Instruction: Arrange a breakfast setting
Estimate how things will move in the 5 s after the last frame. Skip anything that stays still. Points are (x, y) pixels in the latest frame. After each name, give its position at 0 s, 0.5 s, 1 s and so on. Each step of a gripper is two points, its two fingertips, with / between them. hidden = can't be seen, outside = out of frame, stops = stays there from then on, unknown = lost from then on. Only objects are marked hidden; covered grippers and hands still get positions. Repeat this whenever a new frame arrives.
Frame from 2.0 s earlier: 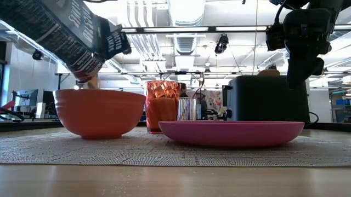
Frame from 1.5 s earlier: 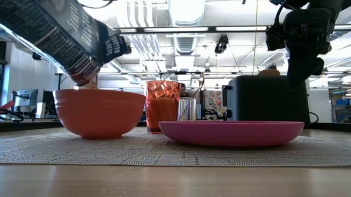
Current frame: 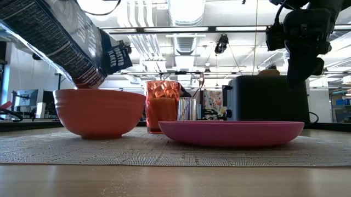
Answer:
dark blue Frosted Flakes cereal bag: (41, 18) (40, 19) (39, 21) (32, 24) (28, 29) (33, 36) (40, 44) (47, 51) (58, 55) (63, 60) (64, 65)
robot's left gripper: outside outside outside outside outside outside outside (12, 35)/(15, 27) (42, 58)/(49, 54) (52, 70)/(62, 69) (56, 73)/(68, 75)

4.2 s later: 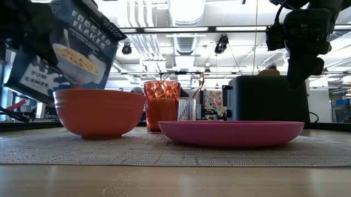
dark blue Frosted Flakes cereal bag: (63, 57) (63, 62) (65, 67) (67, 72) (69, 77) (70, 80) (68, 79) stops
robot's left gripper: (48, 64)/(56, 62) (51, 74)/(62, 75) (59, 78)/(71, 79) (62, 87)/(74, 89) (63, 91)/(76, 94) (63, 90)/(78, 92) (57, 89)/(74, 93) (57, 87)/(72, 91) (48, 95)/(65, 100) (41, 92)/(59, 101) (60, 76)/(74, 81)

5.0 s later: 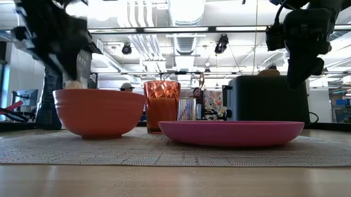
robot's left gripper: (60, 76)/(74, 81) (78, 2)/outside (75, 2)/outside (91, 20)/(89, 12) (110, 38)/(113, 33) (110, 44)/(115, 40) (117, 53)/(122, 47) stops
robot's right gripper: (292, 84)/(293, 89) (292, 83)/(293, 89) (292, 84)/(293, 89) (292, 84)/(293, 89) (265, 76)/(267, 80) (247, 63)/(248, 68) (250, 49)/(254, 50) (261, 55)/(267, 54) (268, 65)/(270, 62) (271, 71)/(273, 68) (269, 71)/(271, 69)

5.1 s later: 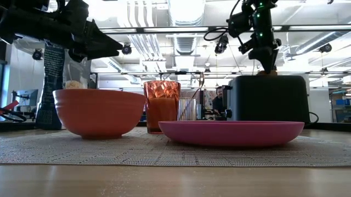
slice of toast: (268, 82) (267, 82) (268, 81) (266, 71) (251, 52) (239, 40) (229, 41) (222, 60) (238, 91) (245, 104) (247, 112)
robot's left gripper: (119, 53)/(122, 47) (119, 53)/(122, 47) (119, 53)/(122, 48) (119, 53)/(122, 47) (119, 53)/(122, 47) (119, 53)/(122, 48) (120, 52)/(121, 45) (121, 49)/(119, 40) stops
robot's right gripper: (269, 72)/(271, 69) (268, 74)/(270, 72) (269, 73)/(269, 72) (270, 64)/(270, 64) (258, 43)/(259, 43) (246, 26)/(247, 27) (242, 21)/(242, 23) (238, 47)/(238, 49) (255, 75)/(256, 77) (243, 63)/(247, 76) (219, 31)/(223, 46)

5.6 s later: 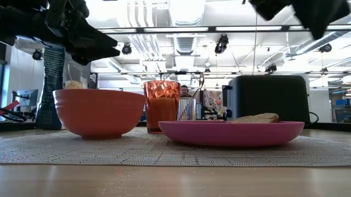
robot's right gripper: (312, 32)/(320, 40) outside outside outside outside outside outside outside outside outside outside

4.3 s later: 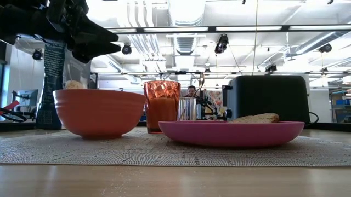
robot's left gripper: (121, 48)/(119, 39) (121, 50)/(118, 41) (120, 51)/(118, 41) (124, 38)/(123, 25) (127, 27)/(126, 13) (135, 30)/(134, 17) (149, 22)/(149, 11) (145, 29)/(145, 19) stops

